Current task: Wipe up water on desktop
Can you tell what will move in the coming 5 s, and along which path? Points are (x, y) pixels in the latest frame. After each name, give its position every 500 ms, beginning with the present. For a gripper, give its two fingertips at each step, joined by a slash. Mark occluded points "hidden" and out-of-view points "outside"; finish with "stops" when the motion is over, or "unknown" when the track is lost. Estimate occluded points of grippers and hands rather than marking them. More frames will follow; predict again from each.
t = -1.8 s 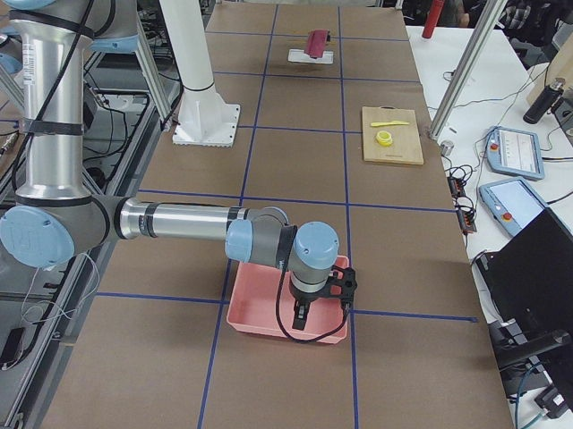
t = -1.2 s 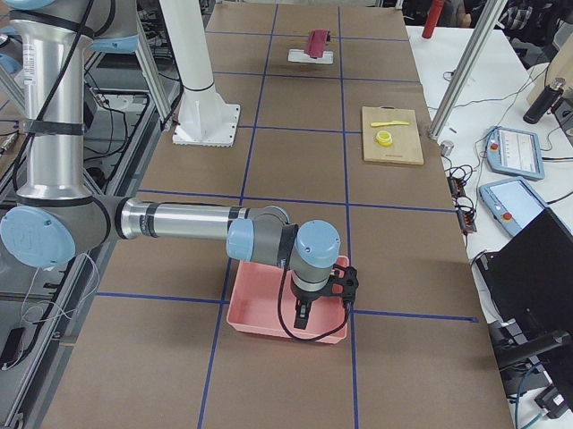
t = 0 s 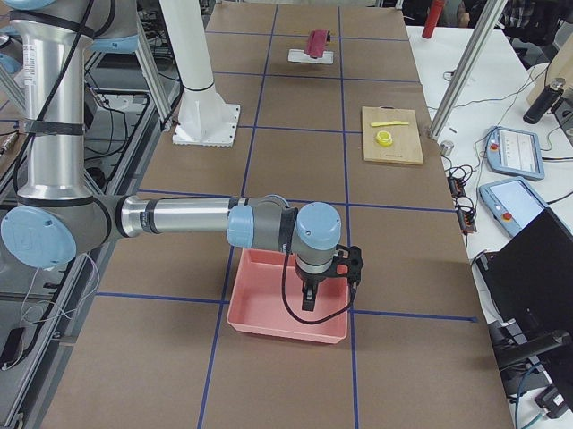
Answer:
pink cloth: (317, 43) (317, 43) (317, 43) (317, 43) (317, 43) (317, 42) (317, 42) (322, 32) (327, 37) (331, 51) (335, 65)
robot's left gripper: outside outside (331, 16)/(333, 21) (326, 28)/(328, 32) (325, 31)/(327, 36) (325, 34)/(326, 37) (326, 35)/(326, 35) (330, 23)/(331, 24) (336, 12)/(336, 12) (346, 20)/(346, 21) (343, 51)/(343, 51)
robot's right gripper: (311, 270)/(308, 302) (311, 269)/(309, 302) (311, 270)/(308, 303) (312, 270)/(309, 303) (312, 268)/(309, 301) (312, 267)/(309, 300) (313, 267)/(310, 299) (313, 266)/(310, 299) (315, 259)/(312, 292) (315, 257)/(313, 290) (324, 233)/(327, 264)

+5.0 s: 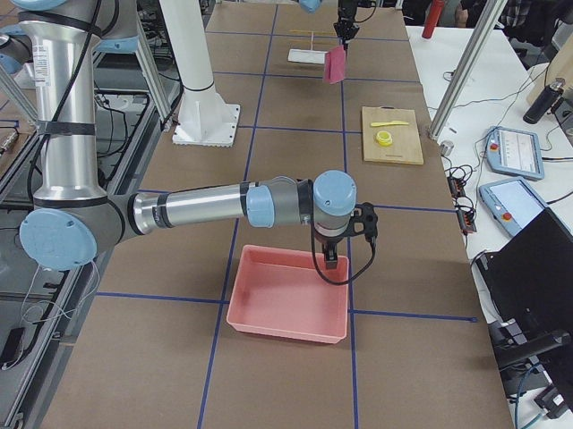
pink cloth: (335, 65) (333, 76) (332, 87) (330, 98) (323, 107) (319, 111) (317, 112) (315, 113) (313, 113) (314, 118) (318, 136)
robot's left gripper: (342, 52)/(343, 52) (335, 69)/(336, 69) (330, 77)/(331, 77) (334, 83)/(335, 83) (330, 92)/(332, 92) (325, 96)/(326, 96) (323, 97)/(324, 97) (323, 98)/(324, 98) (324, 97)/(329, 98) (327, 86)/(346, 88) (340, 68)/(355, 71)
robot's right gripper: (325, 229)/(329, 260) (336, 148)/(348, 173) (330, 110)/(347, 128) (319, 102)/(336, 116) (312, 100)/(329, 113) (309, 100)/(324, 112) (312, 103)/(320, 110) (314, 103)/(317, 106) (315, 104)/(315, 105) (315, 108)/(315, 109) (321, 129)/(322, 129)

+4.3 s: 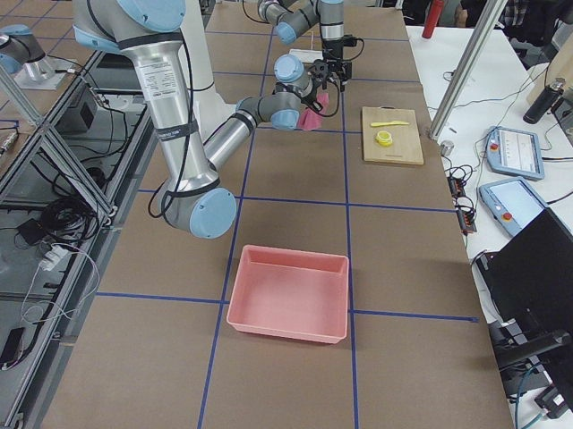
pink cloth: (313, 113) (317, 130) (316, 156) (313, 186) (308, 193) (301, 192) (292, 180) (285, 169) (284, 167) (285, 168) (293, 176)
robot's left gripper: (325, 91)/(340, 93) (337, 74)/(353, 76) (344, 51)/(357, 56) (340, 28)/(348, 36) (340, 16)/(347, 25) (340, 10)/(346, 19) (340, 9)/(345, 19) (341, 9)/(346, 20) (338, 10)/(344, 20) (337, 5)/(340, 16) outside/(334, 10)
robot's right gripper: (315, 106)/(315, 106) (319, 121)/(319, 121) (323, 146)/(323, 147) (319, 174)/(320, 175) (311, 185)/(312, 186) (308, 186)/(309, 187) (298, 174)/(299, 175) (283, 157)/(284, 158) (275, 151)/(276, 152) (297, 165)/(297, 165) (320, 184)/(321, 185)

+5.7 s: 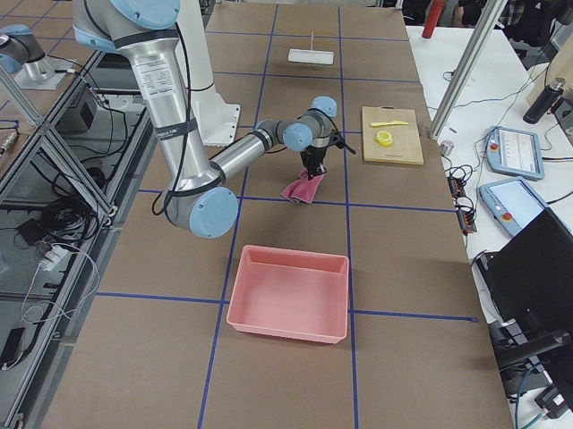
pink cloth: (304, 188) (293, 185) (282, 182) (282, 182) (308, 187) (333, 191) (340, 175) (314, 206) (282, 253) (279, 282) (281, 291)
robot's right gripper: (309, 179)/(309, 179) (276, 165)/(277, 166) (269, 169)/(269, 170) (290, 183)/(290, 183) (313, 196)/(314, 197) (341, 187)/(341, 188) (351, 165)/(352, 166) (321, 194)/(322, 195) (292, 247)/(292, 248) (286, 265)/(287, 270) (297, 248)/(305, 275)

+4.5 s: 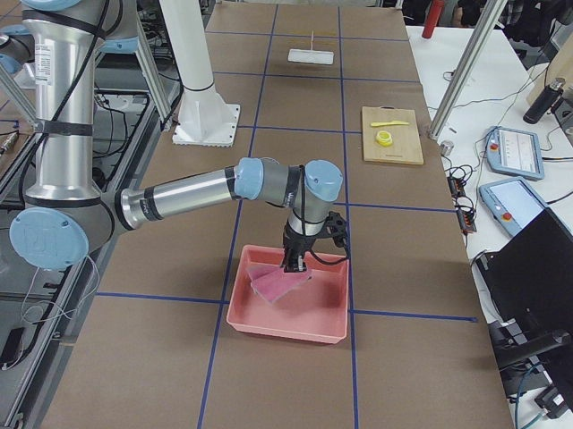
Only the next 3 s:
pink cloth: (278, 282) (281, 291) (284, 299) stops
robot's right gripper: (286, 266)/(287, 270) (296, 249)/(303, 276) (317, 257)/(326, 287) (323, 256)/(324, 288) (319, 260)/(316, 292) stops

